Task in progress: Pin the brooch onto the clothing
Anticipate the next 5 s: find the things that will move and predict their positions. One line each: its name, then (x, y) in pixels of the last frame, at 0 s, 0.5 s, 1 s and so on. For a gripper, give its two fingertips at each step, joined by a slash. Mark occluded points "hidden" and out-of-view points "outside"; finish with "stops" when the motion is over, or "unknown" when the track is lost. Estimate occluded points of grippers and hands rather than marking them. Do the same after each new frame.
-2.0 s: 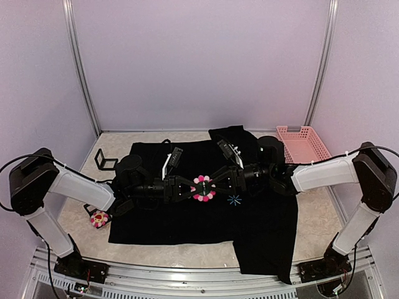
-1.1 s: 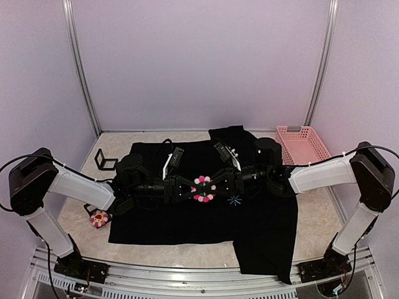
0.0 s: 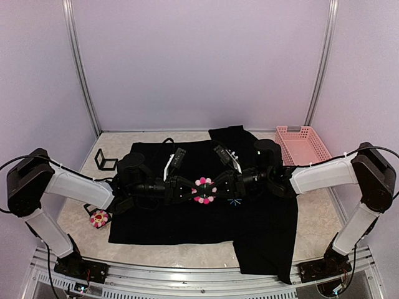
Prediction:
robot's right gripper: (205, 193)/(204, 192) (205, 194)/(204, 191) (207, 191)/(206, 189) (210, 187)/(209, 185) (207, 190)/(206, 189) (204, 188)/(204, 187) (203, 189)/(203, 189) (203, 186)/(203, 186) stops

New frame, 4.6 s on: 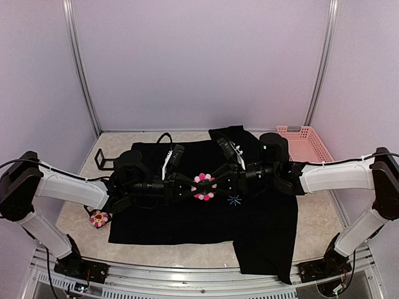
robot's left gripper: (203, 187)/(203, 187) (203, 188)/(203, 189) (204, 188)/(204, 189) (203, 193)/(204, 194) (203, 195)/(203, 196) (203, 185)/(203, 186) (203, 186)/(203, 187) stops

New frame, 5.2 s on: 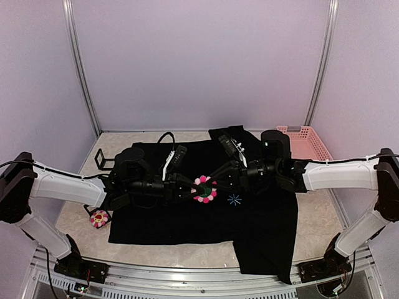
pink flower brooch: (204, 189) (204, 190) (203, 191) (204, 190) (204, 189) (204, 193) (203, 197) (201, 192) (201, 187) (199, 181) (198, 175)
robot's left gripper: (203, 189)/(203, 190) (203, 190)/(203, 190) (202, 191)/(202, 192) (203, 190)/(203, 191) (204, 189)/(204, 190) (205, 191)/(205, 192) (202, 197)/(203, 198) (201, 197)/(201, 198) (200, 187)/(200, 188) (198, 177)/(198, 177) (196, 176)/(197, 176)
robot's right gripper: (207, 184)/(206, 181) (205, 189)/(204, 186) (202, 192)/(202, 190) (202, 194)/(201, 190) (204, 191)/(203, 187) (205, 192)/(204, 190) (202, 198)/(202, 196) (200, 197)/(199, 196) (207, 185)/(210, 176) (204, 174)/(207, 171) (200, 174)/(203, 171)

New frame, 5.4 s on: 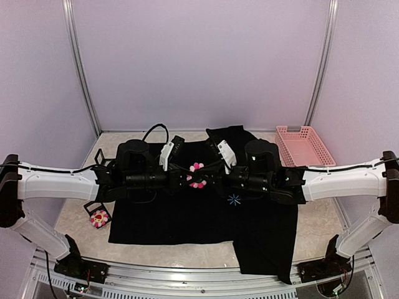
pink flower brooch: (197, 176) (196, 177) (194, 180) (194, 182) (195, 183) (197, 177) (198, 173) (198, 177) (200, 183) stops
robot's left gripper: (197, 176)/(198, 176) (196, 176)/(197, 176) (195, 180)/(196, 181) (194, 184)/(195, 185) (195, 183)/(196, 184) (196, 179)/(197, 180) (196, 173)/(197, 174) (197, 174)/(198, 175) (199, 183)/(199, 183) stops
robot's right gripper: (198, 173)/(200, 171) (200, 174)/(200, 174) (197, 178)/(197, 177) (195, 184)/(195, 184) (197, 184)/(197, 184) (199, 180)/(199, 180) (202, 185)/(202, 184) (207, 175)/(212, 168) (208, 178)/(211, 172) (206, 184)/(208, 179) (203, 186)/(203, 186)

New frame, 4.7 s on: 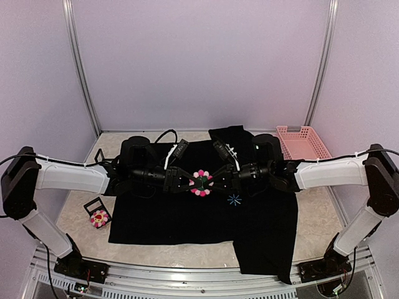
pink flower brooch: (201, 183) (199, 181) (199, 179) (200, 178) (201, 177) (199, 177) (197, 176) (197, 176) (196, 176) (196, 176) (194, 180)
robot's left gripper: (200, 183)/(201, 183) (198, 180)/(199, 181) (196, 177)/(197, 178) (198, 178)/(199, 179) (199, 176)/(200, 177) (197, 176)/(198, 177) (196, 175)/(197, 175) (195, 175)/(196, 175) (196, 175)/(196, 176) (195, 176)/(196, 176) (194, 180)/(195, 181)
robot's right gripper: (204, 185)/(205, 183) (203, 183)/(202, 182) (202, 180)/(202, 180) (203, 181)/(203, 181) (210, 169)/(213, 167) (202, 170)/(203, 169) (201, 174)/(203, 173) (200, 174)/(201, 173) (199, 177)/(200, 175) (198, 177)/(198, 177) (197, 180)/(197, 180)

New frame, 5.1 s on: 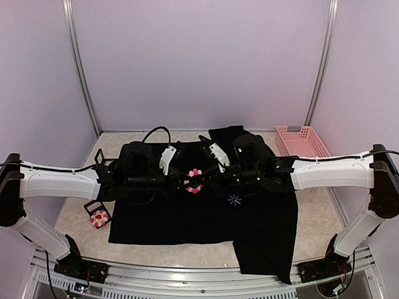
pink flower brooch: (194, 181) (195, 182) (195, 183) (194, 184) (193, 184) (196, 183) (199, 183) (200, 181) (201, 180) (202, 181) (203, 183)
robot's right gripper: (197, 180)/(197, 180) (196, 185)/(196, 185) (198, 185)/(198, 185) (199, 181)/(199, 181) (197, 184)/(197, 184) (197, 188)/(197, 188) (200, 191)/(200, 191) (210, 185)/(211, 184) (212, 187)/(213, 176) (208, 186)/(208, 177) (204, 185)/(203, 178)

